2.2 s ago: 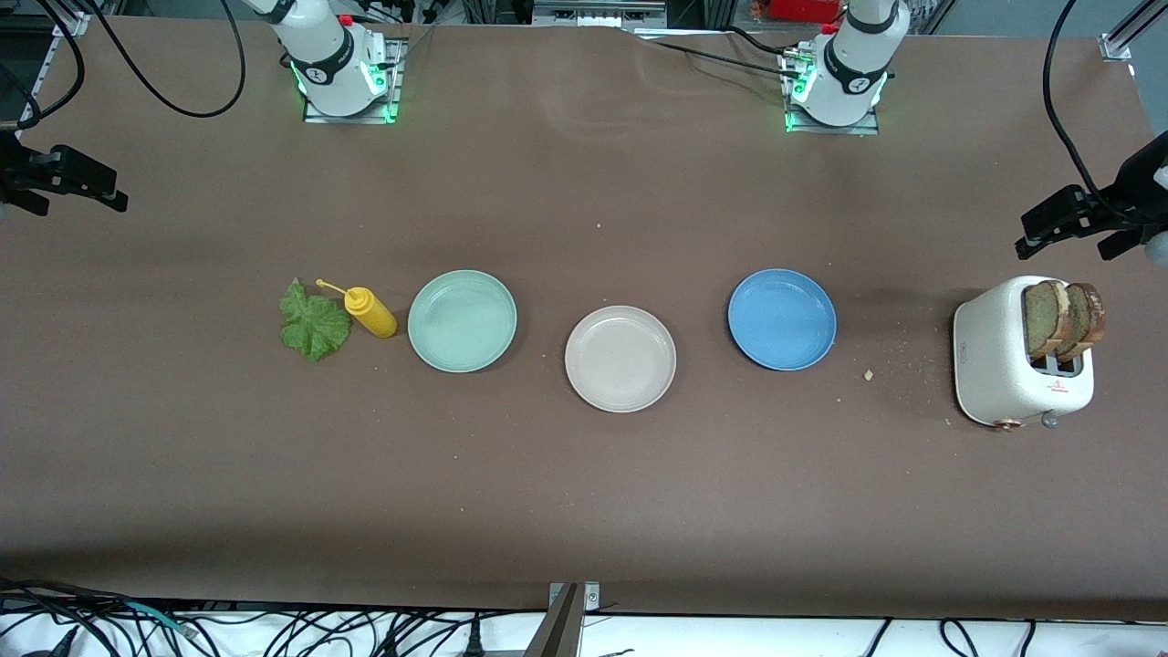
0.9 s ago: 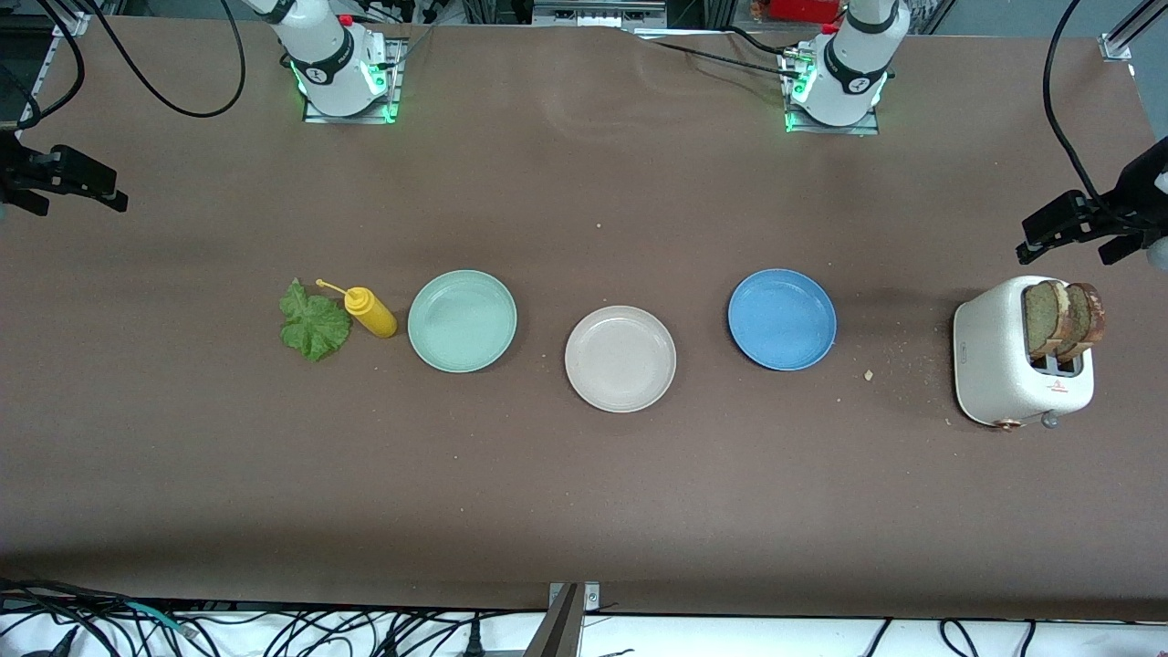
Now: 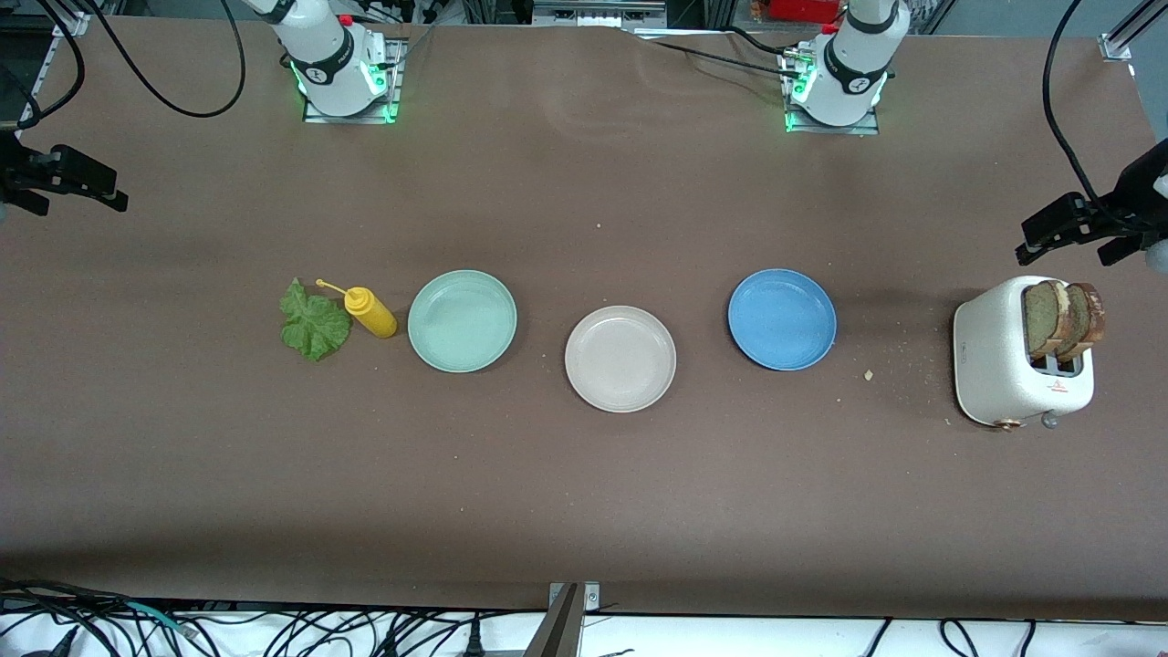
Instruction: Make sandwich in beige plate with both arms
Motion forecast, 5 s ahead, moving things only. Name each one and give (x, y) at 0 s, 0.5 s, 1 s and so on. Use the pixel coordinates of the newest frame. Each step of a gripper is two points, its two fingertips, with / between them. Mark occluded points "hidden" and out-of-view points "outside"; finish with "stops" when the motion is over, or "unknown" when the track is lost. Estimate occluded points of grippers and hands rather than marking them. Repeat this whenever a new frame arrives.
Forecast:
robot's left gripper: (1022, 257)/(1098, 258) (1018, 261)/(1094, 261) (1018, 261)/(1094, 261) (1019, 261)/(1095, 261) (1020, 263)/(1096, 263) (1021, 265)/(1096, 265) (1021, 265)/(1096, 265) (1019, 266)/(1094, 266) (1012, 296)/(1085, 296) (1026, 320)/(1094, 323) (1033, 312)/(1097, 317)

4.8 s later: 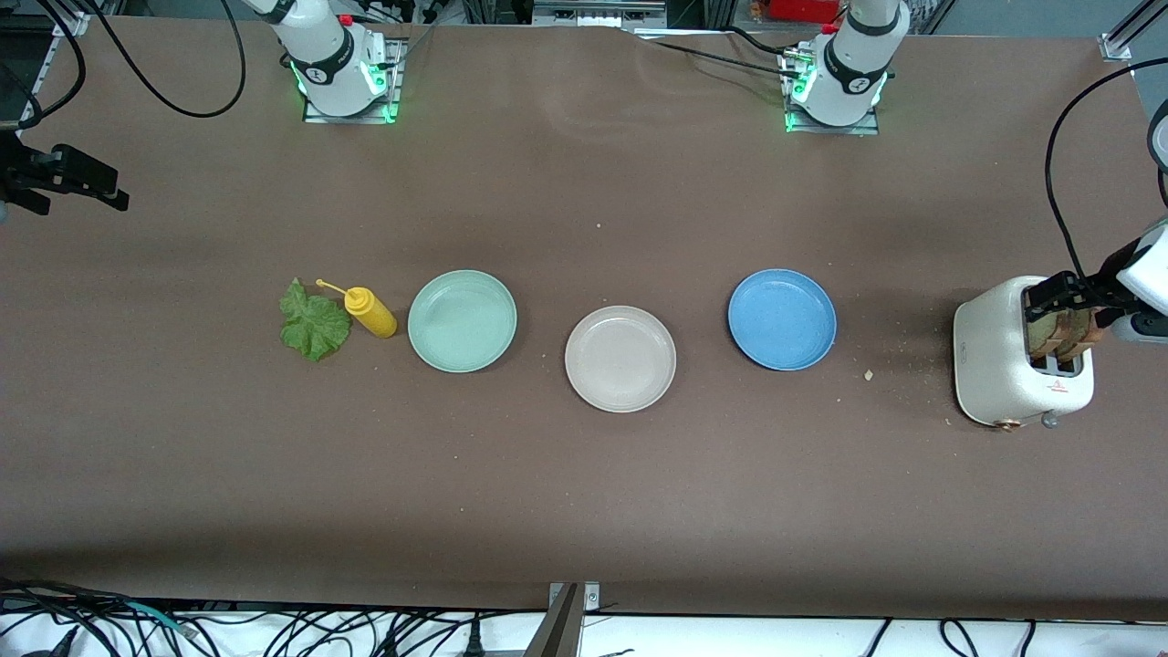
bread slice: (1042, 321) (1042, 321) (1042, 321) (1042, 321) (1044, 321) (1068, 319) (1095, 310) (944, 303) (793, 296) (667, 296) (630, 320)
robot's left gripper: (1030, 316)/(1095, 321) (1027, 312)/(1088, 316) (1016, 318)/(1072, 320) (1018, 320)/(1057, 322) (1042, 317)/(1057, 318) (1084, 310)/(1090, 311) (1127, 296)/(1134, 297) (1009, 293)/(1014, 295) (788, 290)/(792, 292) (679, 302)/(681, 302) (625, 326)/(628, 327)

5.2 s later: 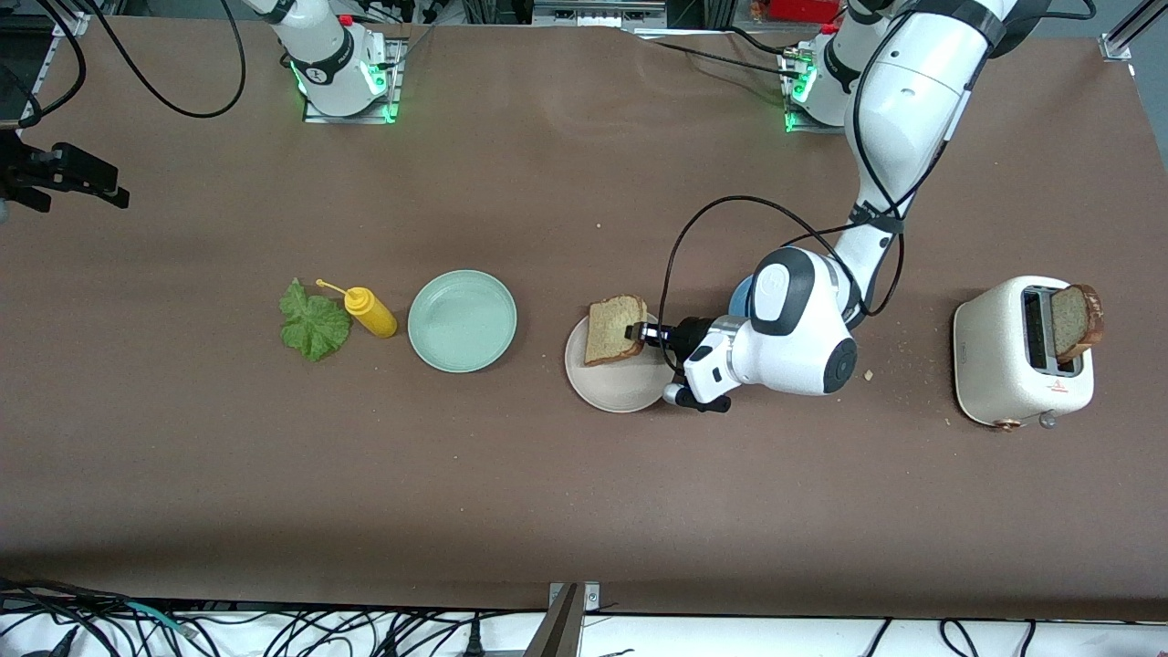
robot's left gripper: (626, 331)/(630, 332) (629, 334)/(632, 335) (623, 335)/(644, 339) (639, 349)/(673, 354) (687, 372)/(725, 378) (762, 377)/(807, 384) (842, 365)/(895, 373) (918, 346)/(981, 353) (977, 320)/(1051, 325) (994, 299)/(1071, 304) (1006, 285)/(1087, 289)
robot's right gripper: (50, 204)/(123, 201) (50, 204)/(123, 201) (50, 204)/(123, 201) (50, 204)/(123, 201) (51, 204)/(123, 201) (61, 206)/(132, 203) (102, 241)/(165, 224) (159, 288)/(204, 251) (213, 315)/(240, 269) (263, 330)/(273, 280) (311, 334)/(312, 285)

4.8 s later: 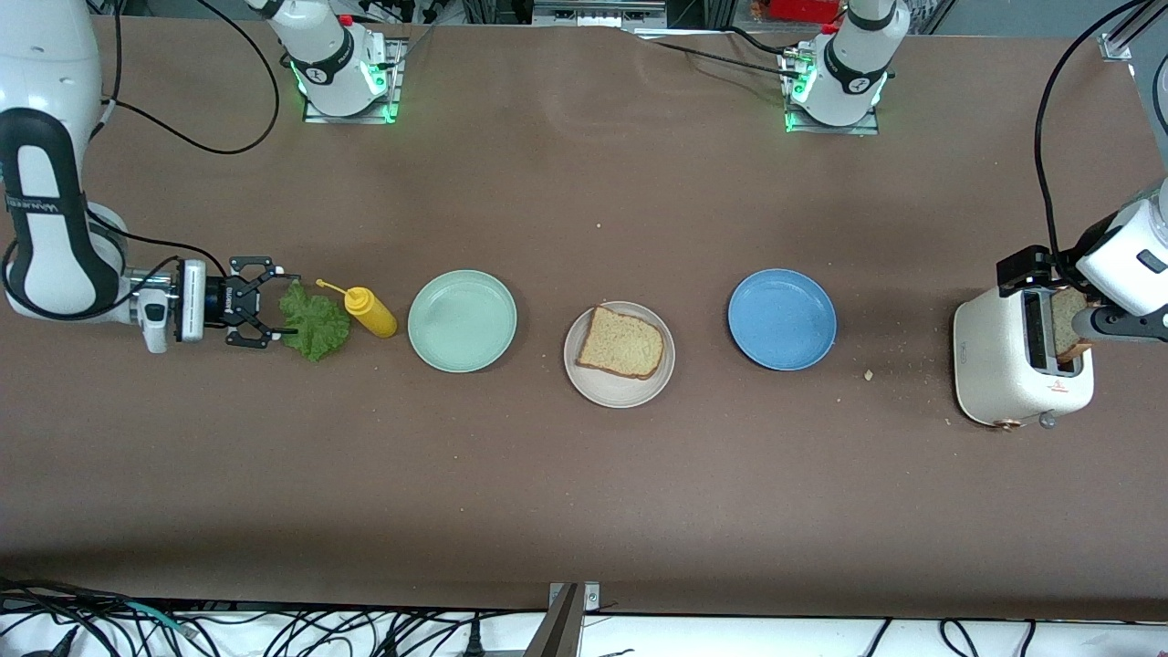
yellow mustard bottle: (369, 310) (369, 310) (369, 310) (369, 311) (370, 316) (373, 324) (383, 345) (440, 361) (498, 348) (510, 317) (512, 301)
robot's left gripper: (1005, 289)/(1085, 293) (1011, 271)/(1089, 274) (1001, 265)/(1079, 270) stops
robot's right gripper: (296, 329)/(299, 279) (326, 338)/(325, 290) (344, 344)/(344, 295) (366, 343)/(365, 294) (378, 328)/(377, 302) (373, 330)/(373, 317) (376, 344)/(376, 342) (445, 363)/(446, 360) (488, 352)/(489, 349) (522, 323)/(523, 320) (517, 302)/(518, 300)

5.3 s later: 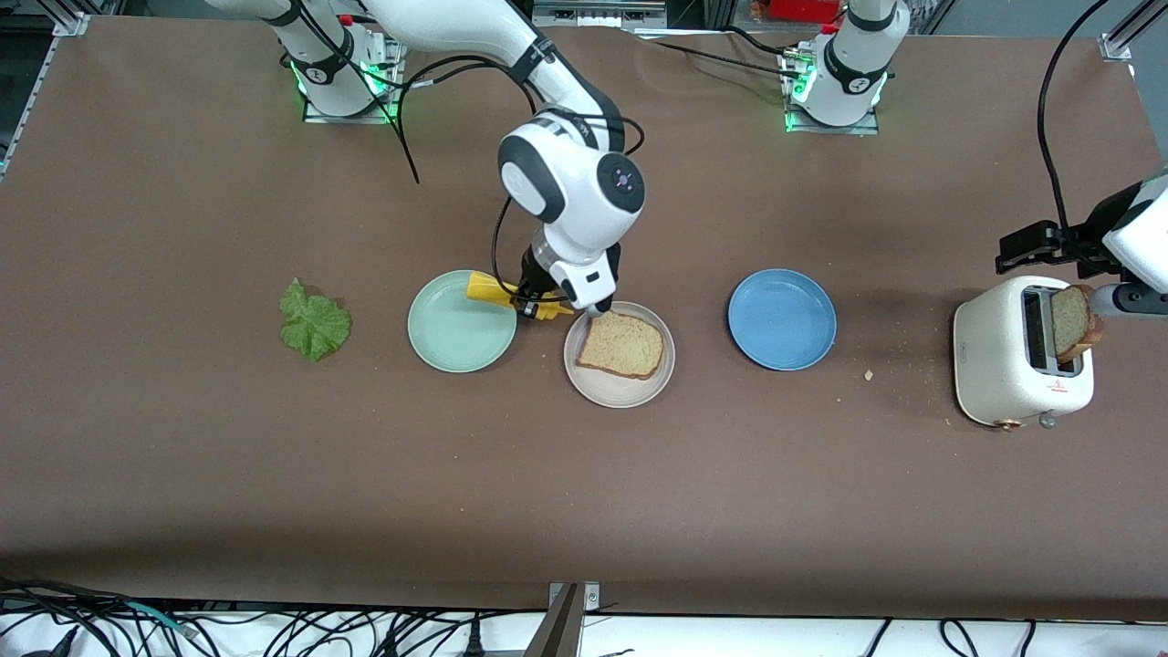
yellow mustard bottle: (513, 297) (523, 296) (472, 304) (433, 306) (397, 307) (363, 308) (364, 307) stops
robot's right gripper: (515, 303)/(516, 301) (525, 302)/(525, 299) (482, 314)/(483, 312) (450, 323)/(451, 320) (412, 327)/(412, 325) (365, 307)/(364, 304) (367, 304)/(367, 301) (377, 305)/(376, 303) (378, 321)/(374, 298) (333, 335)/(323, 289) (297, 337)/(286, 287)

